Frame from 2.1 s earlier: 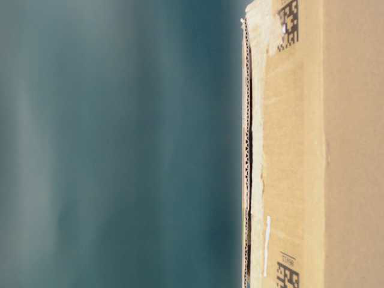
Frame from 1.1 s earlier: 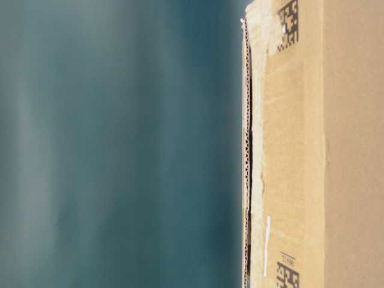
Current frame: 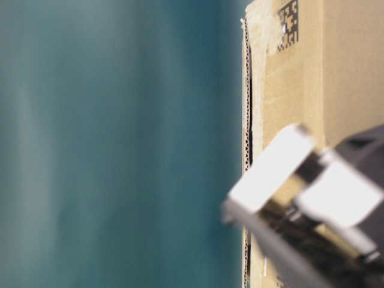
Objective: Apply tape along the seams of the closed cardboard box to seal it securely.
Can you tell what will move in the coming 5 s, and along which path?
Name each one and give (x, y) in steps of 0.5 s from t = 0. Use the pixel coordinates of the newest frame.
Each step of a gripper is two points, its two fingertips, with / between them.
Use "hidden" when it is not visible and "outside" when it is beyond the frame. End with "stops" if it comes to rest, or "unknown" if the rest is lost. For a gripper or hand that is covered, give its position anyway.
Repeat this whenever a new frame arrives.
tan tape strip: hidden hidden hidden hidden (264, 45) (201, 111) (205, 120) (230, 136) (246, 140) (248, 143) (248, 143)
left gripper: outside outside outside (383, 3)/(383, 18) (180, 89)/(200, 92) (165, 131)/(177, 132) (169, 141)/(181, 141) (193, 158)/(202, 159) (217, 168)/(225, 170) (227, 173)/(234, 176) (227, 173)/(234, 177)
right gripper: outside outside outside outside outside outside outside outside outside (110, 65)/(104, 65) (163, 108)/(152, 109)

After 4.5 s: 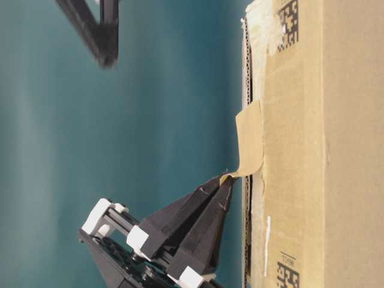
tan tape strip: (248, 143) (248, 143) (249, 143) (251, 143) (256, 146) (259, 148) (263, 150) (261, 153) (260, 155) (263, 156) (260, 156)
left gripper: (227, 173)/(234, 176) (227, 173)/(234, 177) (227, 173)/(234, 177) (227, 174)/(234, 177) (227, 173)/(237, 177) (226, 166)/(247, 182) (224, 160)/(258, 187) (223, 158)/(259, 194) (218, 159)/(252, 199) (207, 159)/(241, 199) (194, 164)/(219, 190)
right gripper: (110, 65)/(104, 65) (165, 109)/(153, 110) (214, 145)/(199, 147) (243, 151)/(230, 151) (257, 149)/(244, 150) (260, 148)/(247, 148) (263, 147)/(250, 147) (261, 147)/(248, 147) (259, 147)/(246, 147) (263, 144)/(250, 144) (232, 141)/(222, 141)

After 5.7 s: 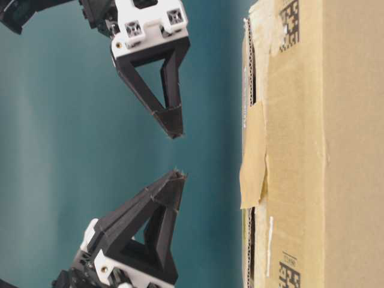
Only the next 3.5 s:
tan tape strip: (254, 156) (254, 156) (268, 155) (273, 154) (265, 153) (260, 153) (268, 154) (275, 154)
left gripper: (177, 171)/(185, 175) (231, 152)/(240, 157) (261, 162)/(269, 165) (263, 189)/(269, 195) (252, 187)/(258, 191) (251, 150)/(260, 153) (266, 166)/(275, 169) (278, 187)/(287, 190)
right gripper: (178, 137)/(173, 137) (208, 170)/(203, 170) (251, 173)/(246, 172) (266, 148)/(261, 148) (242, 132)/(237, 132) (237, 150)/(232, 150) (261, 144)/(255, 144) (279, 134)/(274, 134)

